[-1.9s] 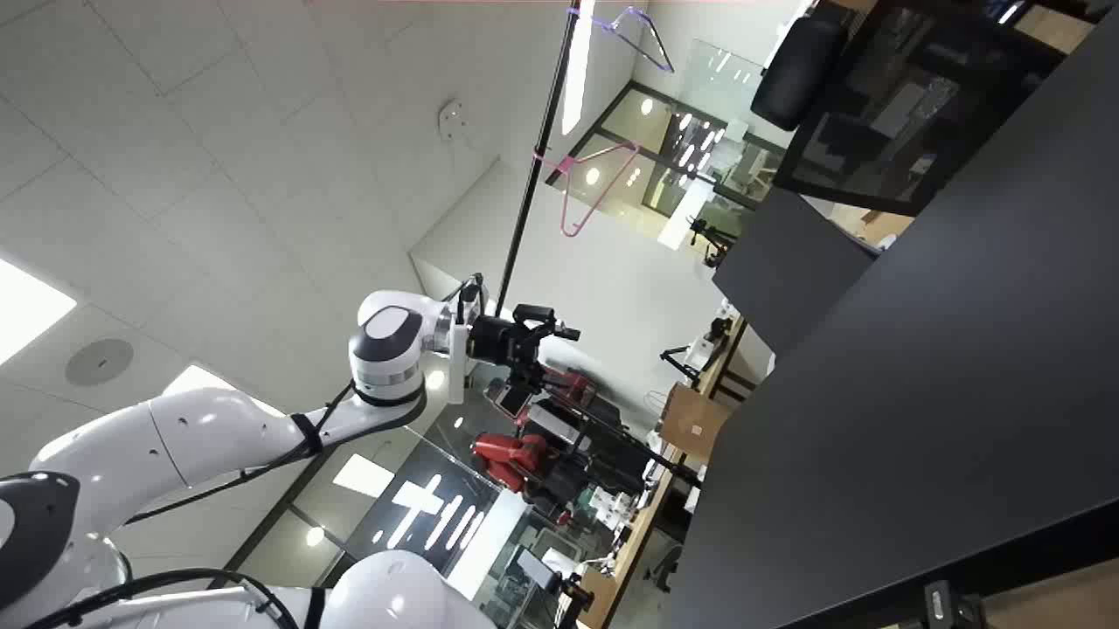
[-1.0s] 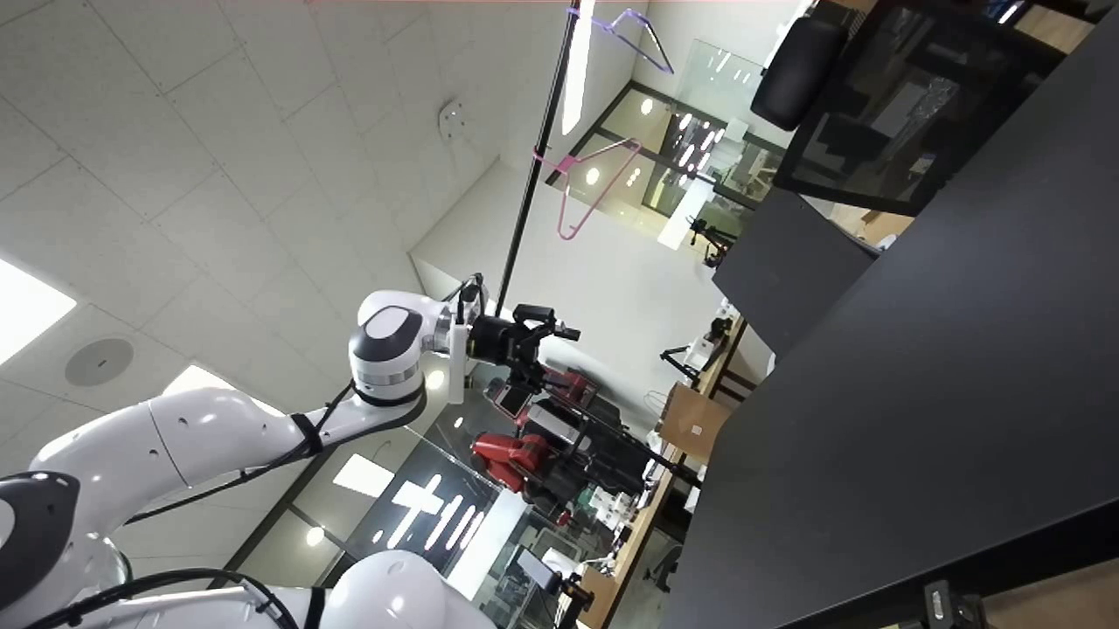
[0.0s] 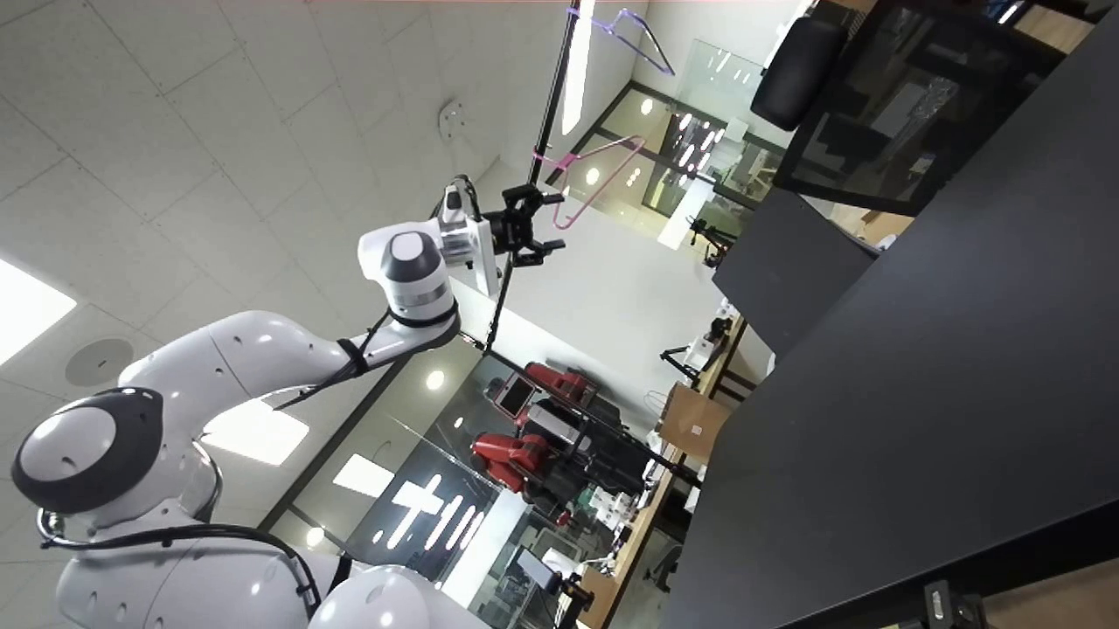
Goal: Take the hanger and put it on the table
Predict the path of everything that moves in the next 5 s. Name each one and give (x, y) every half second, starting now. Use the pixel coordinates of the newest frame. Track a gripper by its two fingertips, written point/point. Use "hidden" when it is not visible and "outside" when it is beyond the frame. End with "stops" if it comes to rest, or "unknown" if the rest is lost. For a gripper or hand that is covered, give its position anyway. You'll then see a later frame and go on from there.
gripper: (560, 196)/(562, 238) (531, 160)/(534, 197) (533, 157)/(535, 193) (539, 157)/(541, 194) (569, 144)/(569, 181) (563, 139)/(561, 172) (563, 159)/(560, 173) (562, 167)/(561, 170) (557, 166)/(556, 169) (550, 169)/(549, 172) (540, 169)/(540, 172)

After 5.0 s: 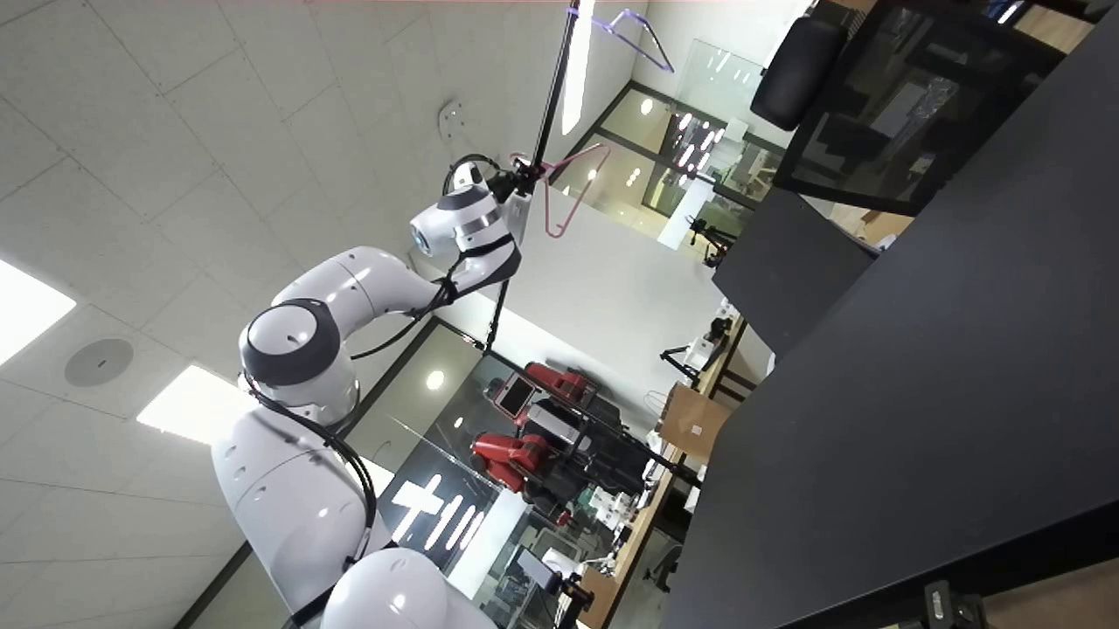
pink plastic hanger: (566, 182) (577, 188) (621, 202) (678, 226) (729, 257) (730, 254) (748, 215) (809, 231) (853, 248) (874, 264) (885, 273)
gripper: (540, 169)/(540, 172) (548, 173)/(547, 175) (582, 189)/(582, 193) (666, 211)/(666, 215) (700, 237)/(700, 241) (700, 237)/(700, 241) (709, 209)/(710, 213) (773, 227)/(775, 230) (809, 250)/(810, 253) (829, 263)/(831, 266) (823, 266)/(830, 283)

